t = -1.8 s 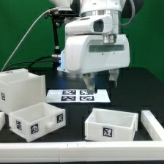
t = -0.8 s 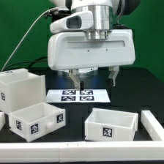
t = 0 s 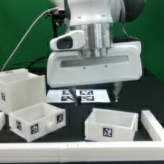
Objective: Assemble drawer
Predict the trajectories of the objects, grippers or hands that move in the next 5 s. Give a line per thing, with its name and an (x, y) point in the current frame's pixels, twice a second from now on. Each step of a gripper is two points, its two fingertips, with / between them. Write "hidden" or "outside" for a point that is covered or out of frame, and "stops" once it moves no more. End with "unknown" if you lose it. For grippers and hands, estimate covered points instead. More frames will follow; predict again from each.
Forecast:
small white drawer tray: (111, 125) (111, 125) (111, 125) (111, 125) (109, 100) (106, 99) (88, 89) (80, 95) (75, 100) stops
gripper: (81, 105)/(110, 102) (77, 111)/(105, 109) (79, 123)/(105, 122) (90, 123)/(94, 123) (86, 102)/(87, 102) (84, 102)/(85, 101) (67, 93)/(68, 92) (65, 96)/(66, 95) (59, 104)/(60, 104) (55, 103)/(65, 99) (48, 75)/(66, 72)

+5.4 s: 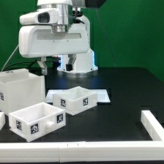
gripper: (48, 74)/(67, 71) (30, 58)/(50, 58) (26, 56)/(47, 57) (31, 70)/(50, 68) (32, 75)/(51, 72) (28, 73)/(47, 69) (25, 68)/(43, 63) (23, 68)/(42, 62) (19, 72)/(39, 67) (23, 68)/(43, 64) (24, 69)/(43, 65)

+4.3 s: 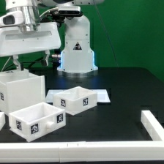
large white drawer housing: (19, 91) (19, 91) (19, 91) (19, 91) (19, 91) (19, 91) (19, 91) (17, 91) (16, 91) (35, 71) (74, 83)
gripper: (23, 70)/(42, 66) (24, 66)/(43, 63) (23, 70)/(42, 66) outside/(11, 56) outside/(5, 59) outside/(7, 80) outside/(10, 91) outside/(3, 93) outside/(0, 94) (12, 75)/(14, 74) (48, 52)/(49, 52)

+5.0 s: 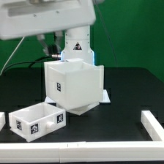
white drawer with round knob: (37, 121) (37, 121) (37, 121) (37, 121) (37, 121) (37, 121) (32, 123) (29, 124) stops
large white drawer housing: (74, 83) (75, 83) (75, 83) (75, 83) (75, 83) (75, 83) (76, 85) (77, 85) (88, 74) (99, 76) (104, 74)
gripper: (48, 52)/(49, 52) (56, 65)/(56, 65) (44, 64)/(68, 59) (45, 64)/(70, 59) (46, 74)/(71, 71) (44, 84)/(68, 81) (53, 83)/(60, 83) (55, 82)/(58, 82) (68, 64)/(70, 63) (80, 71)/(82, 70) (80, 71)/(83, 71)

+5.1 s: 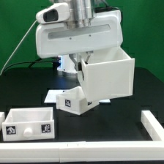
large white drawer housing: (105, 74) (112, 73) (115, 72) (113, 73) (113, 79) (115, 87) (116, 96) (114, 98) stops
gripper: (83, 69)/(85, 68) (88, 68)/(91, 68) (90, 70)/(93, 69) (88, 77)/(91, 77) (85, 88)/(88, 88) (90, 94)/(93, 94) (92, 96)/(95, 96) (82, 96)/(105, 97) (77, 89)/(105, 90) (80, 61)/(110, 61) (87, 56)/(116, 55)

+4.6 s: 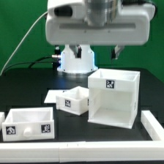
large white drawer housing: (114, 98) (114, 98) (114, 98) (114, 98) (116, 98) (118, 100) (114, 104) (115, 107) (124, 112) (136, 114) (137, 113)
gripper: (82, 57)/(112, 57) (88, 56)/(116, 55) (83, 64)/(109, 65) (84, 82)/(110, 83) (90, 82)/(105, 83) (96, 82)/(97, 82) (87, 81)/(88, 81) (89, 84)/(90, 84) (108, 86)/(108, 86) (116, 87)/(117, 87) (117, 86)/(117, 87)

